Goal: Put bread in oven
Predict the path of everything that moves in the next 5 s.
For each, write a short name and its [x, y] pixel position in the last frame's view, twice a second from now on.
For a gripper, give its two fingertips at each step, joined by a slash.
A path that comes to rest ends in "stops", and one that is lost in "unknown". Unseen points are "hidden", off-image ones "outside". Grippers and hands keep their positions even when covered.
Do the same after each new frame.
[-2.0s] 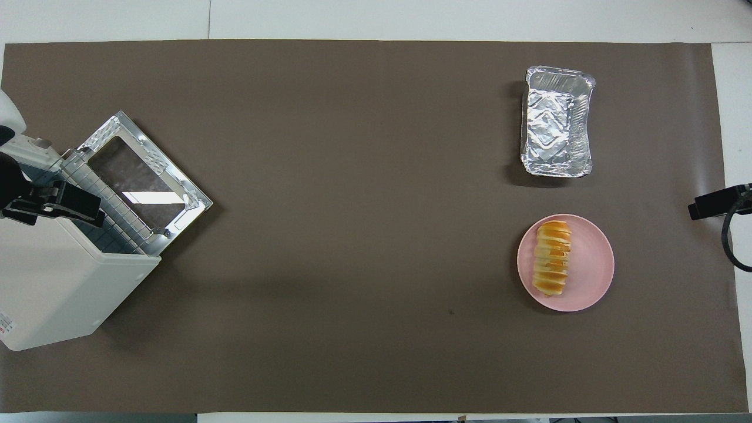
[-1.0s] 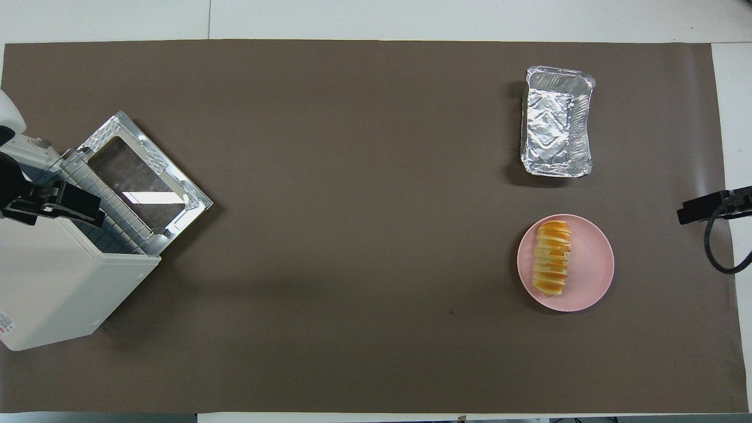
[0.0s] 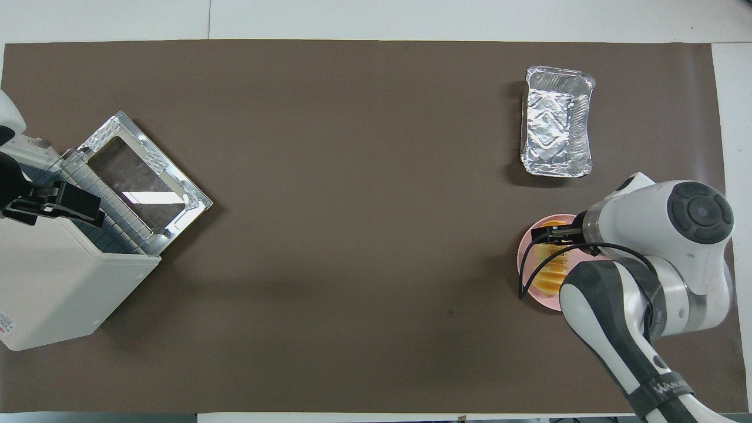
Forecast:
golden ridged bread loaf: [552, 257] [552, 257] [550, 257] [548, 256] [554, 230] [562, 193] [571, 155] [569, 137] [562, 127] [560, 124] [554, 124]
robot's right gripper: [578, 233]/[534, 235] [572, 234]/[530, 235] [566, 236]/[532, 237] [553, 236]/[545, 236] [560, 228]/[556, 228] [579, 175]/[574, 175] [584, 132]/[579, 132] [573, 114]/[568, 114] [568, 107]/[564, 107] [567, 105]/[563, 105] [576, 104]/[552, 104]

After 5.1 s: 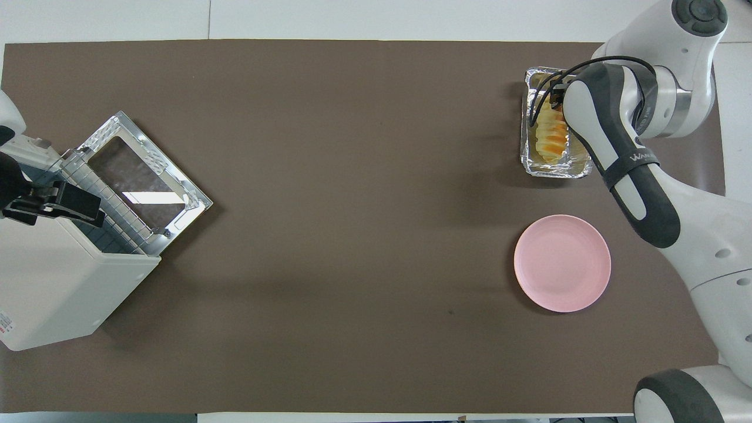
golden ridged bread loaf: [552, 125] [547, 125] [546, 125] [546, 125] [546, 125] [549, 126] [555, 127] [540, 120] [450, 128] [409, 147] [375, 166]
aluminium foil tray: [557, 122] [556, 122] [556, 122] [556, 122] [556, 122] [558, 123] [564, 126] [546, 115] [449, 126] [408, 145] [373, 166]
robot's right gripper: [581, 103]/[549, 103] [591, 102]/[549, 101] [604, 99]/[559, 98] [622, 109]/[579, 110] [615, 123]/[575, 125] [596, 130]/[583, 130] [590, 128]/[589, 128] [582, 119]/[581, 119] [489, 128]/[488, 128] [417, 151]/[416, 151] [384, 179]/[383, 179]

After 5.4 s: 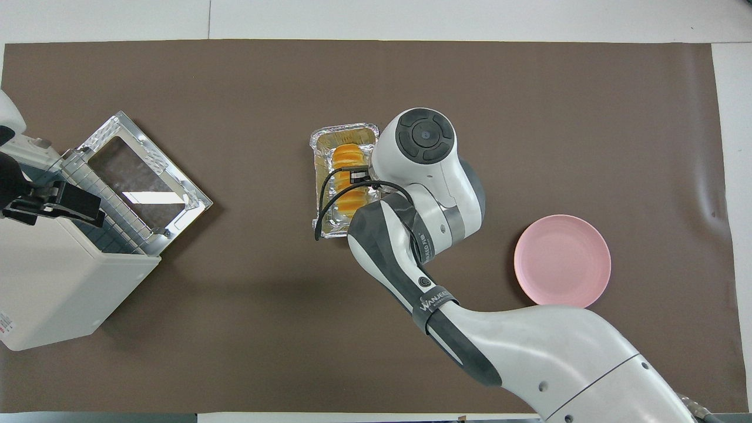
golden ridged bread loaf: [350, 180] [350, 182] [350, 182] [350, 182] hidden [350, 182] [350, 182] [352, 182] hidden [264, 147] [178, 139]
aluminium foil tray: [349, 181] [351, 183] [351, 183] [351, 183] [351, 183] [351, 183] [351, 183] [353, 183] [334, 181] [273, 156] [168, 143]
robot's left gripper: [95, 219]/[31, 218] [95, 219]/[31, 218] [93, 213]/[29, 213] [219, 187]/[157, 184] [366, 164]/[316, 165] [411, 187]/[368, 188] [397, 183]/[365, 184] [390, 182]/[370, 182] [373, 183]/[372, 183] [308, 132]/[307, 132] [189, 114]/[188, 114]
robot's right gripper: [380, 184]/[379, 184] [392, 187]/[370, 186] [439, 173]/[395, 166] [561, 137]/[514, 128] [682, 150]/[628, 151] [741, 181]/[678, 187] outside/[693, 209] outside/[705, 203] stops

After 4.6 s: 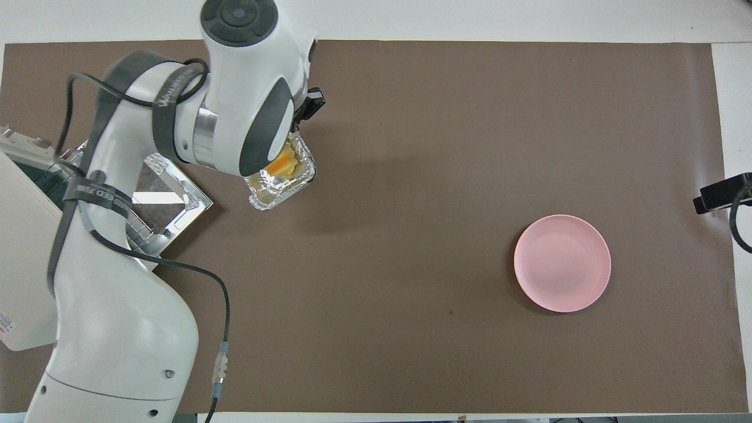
golden ridged bread loaf: [264, 147] [167, 141] [118, 156] [90, 184] [78, 204] stops
aluminium foil tray: [259, 149] [156, 145] [109, 159] [83, 185] [71, 200] stops
robot's left gripper: [285, 122]/[284, 122] [169, 118]/[168, 119] [122, 149]/[121, 149] [106, 175]/[105, 175] [97, 181]/[96, 181] [94, 184]/[93, 185] [110, 162]/[76, 181] [127, 117]/[72, 138] [82, 172]/[12, 173] [67, 203]/outside [73, 205]/[4, 201]

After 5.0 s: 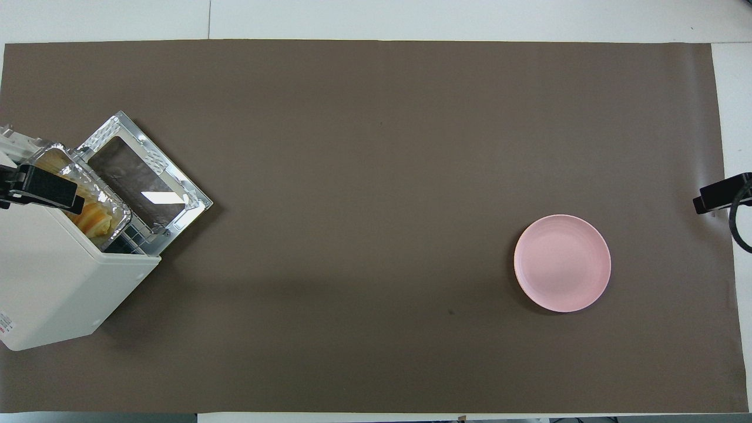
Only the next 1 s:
robot's left gripper: [73, 205]/[4, 201] [91, 210]/[23, 205] [109, 221]/[45, 217]

